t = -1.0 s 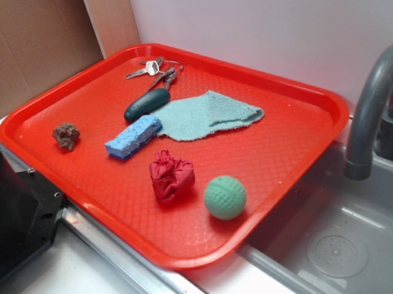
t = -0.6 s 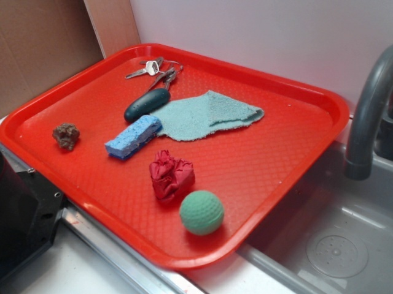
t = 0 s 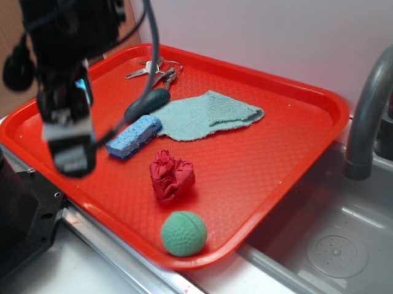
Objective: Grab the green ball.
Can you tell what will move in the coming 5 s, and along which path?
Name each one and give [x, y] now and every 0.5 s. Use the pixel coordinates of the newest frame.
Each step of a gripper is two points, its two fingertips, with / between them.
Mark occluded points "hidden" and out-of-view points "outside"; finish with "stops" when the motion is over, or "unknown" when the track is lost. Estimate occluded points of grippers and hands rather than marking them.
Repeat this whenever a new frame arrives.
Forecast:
green ball: [184, 234] [184, 234] [184, 235] [177, 235] [173, 231] [176, 222] [175, 215] [178, 222] [196, 233] [205, 237] [199, 236]
crumpled red paper: [171, 176] [171, 176] [171, 176] hidden hidden hidden hidden [171, 163] [183, 162] stops
robot's right gripper: [83, 128]/[79, 178] [94, 150]/[81, 211] [172, 168]/[160, 229] [206, 216]/[189, 278] [155, 222]/[133, 287] [157, 218]/[142, 276] [170, 222]/[163, 272] [159, 194]/[154, 243] [199, 213]/[196, 261] [218, 241]/[211, 282] [185, 227]/[180, 256]

